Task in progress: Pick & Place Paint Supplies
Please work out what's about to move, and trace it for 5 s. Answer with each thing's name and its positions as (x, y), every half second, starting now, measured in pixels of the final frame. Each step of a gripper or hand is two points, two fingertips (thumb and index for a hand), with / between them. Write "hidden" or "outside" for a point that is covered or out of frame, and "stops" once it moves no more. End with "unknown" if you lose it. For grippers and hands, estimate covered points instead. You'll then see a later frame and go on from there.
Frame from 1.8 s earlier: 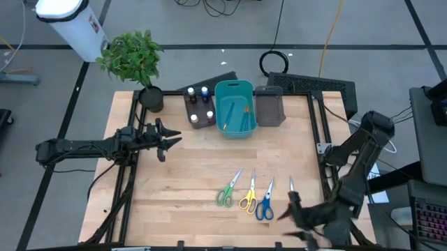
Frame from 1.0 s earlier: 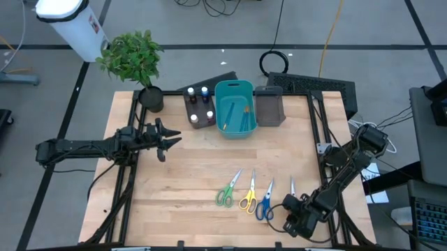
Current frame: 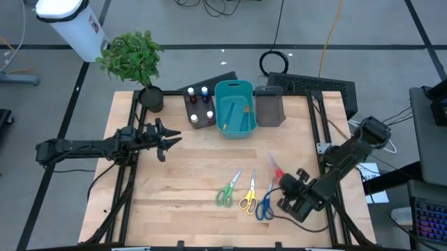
red scissors: (280, 175) (270, 170) (260, 164) (254, 161) (254, 162) (254, 160) (260, 145) (275, 118) (278, 112) (274, 113) (270, 113)
robot's right gripper: (282, 187)/(282, 187) (273, 154)/(273, 154) (254, 160)/(254, 159) (253, 177)/(254, 170) (259, 174)/(260, 169) (261, 170)/(261, 170) (259, 167)/(259, 167) (278, 131)/(278, 131) (276, 119)/(277, 119) (272, 117)/(272, 117) (269, 113)/(271, 110)

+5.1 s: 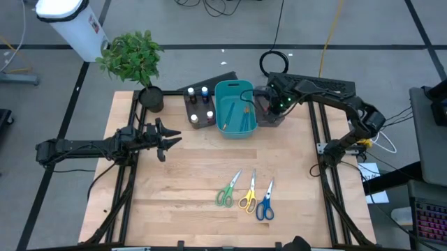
blue scissors: (265, 204) (265, 204) (265, 204) (265, 204) (266, 204) (267, 202) (268, 187) (268, 176) (267, 173) (267, 172) (272, 166)
robot's right gripper: (268, 113)/(270, 110) (265, 116)/(267, 113) (257, 166)/(255, 161) (271, 235)/(261, 223) (268, 233)/(264, 223) (270, 218)/(268, 210) (276, 199)/(276, 191) (272, 185)/(274, 178) (269, 182)/(272, 175) (274, 178)/(276, 175) (276, 175)/(277, 173)

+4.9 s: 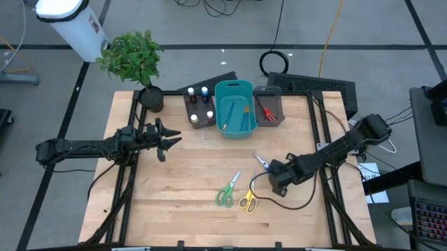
blue scissors: (272, 172) (272, 143) (271, 131) (271, 119) (270, 111) stops
robot's right gripper: (276, 177)/(277, 175) (281, 153)/(282, 151) (282, 127)/(284, 126) (277, 122)/(278, 121) (272, 115)/(274, 113) (272, 113)/(274, 112) (273, 115)/(276, 114) (271, 115)/(274, 113) (270, 114)/(273, 111) (261, 130)/(261, 126) (260, 195)/(256, 190)

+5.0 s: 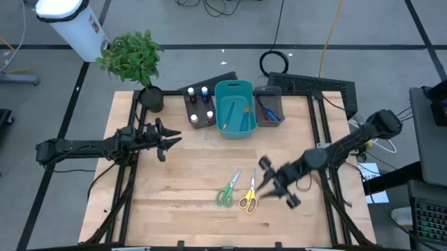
robot's right gripper: (260, 195)/(256, 190) (247, 221)/(242, 210) (253, 218)/(250, 210) (263, 209)/(261, 202) (261, 206)/(260, 199) (258, 202)/(258, 196) (257, 204)/(256, 199) stops

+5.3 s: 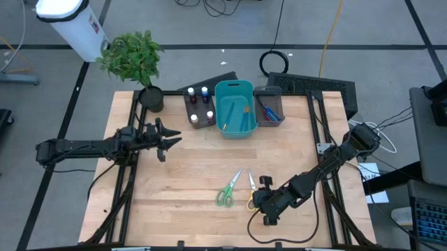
yellow scissors: (254, 196) (254, 196) (254, 196) (254, 196) (254, 196) (254, 196) (254, 196) (255, 191) (255, 185) (255, 183) (257, 181)
robot's right gripper: (254, 206)/(254, 200) (254, 206)/(254, 200) (254, 206)/(254, 200) (252, 208)/(251, 202) (237, 210)/(237, 204) (239, 229)/(235, 223) (248, 218)/(248, 217) (261, 208)/(261, 208) (268, 187)/(268, 187) (257, 189)/(260, 182) (261, 187)/(264, 181)

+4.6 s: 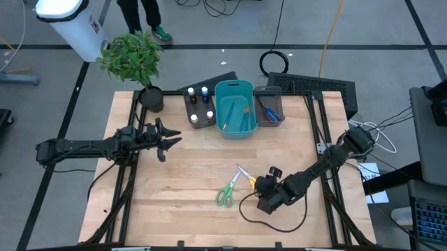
yellow scissors: (255, 183) (258, 181) (260, 178) (262, 174) (264, 170) (266, 168) (265, 169) (269, 165) (276, 140) (278, 116) (280, 114)
human hand: outside outside outside outside outside outside outside (105, 5)/(100, 7) (123, 9)/(119, 13) (137, 15)/(132, 23) outside
robot's right gripper: (257, 190)/(260, 182) (265, 183)/(268, 177) (270, 177)/(271, 174) (269, 172)/(270, 171) (270, 163)/(270, 163) (272, 173)/(274, 167) (278, 170)/(279, 167) (277, 168)/(277, 167) (280, 143)/(280, 143) (284, 120)/(284, 120) (280, 117)/(281, 117)

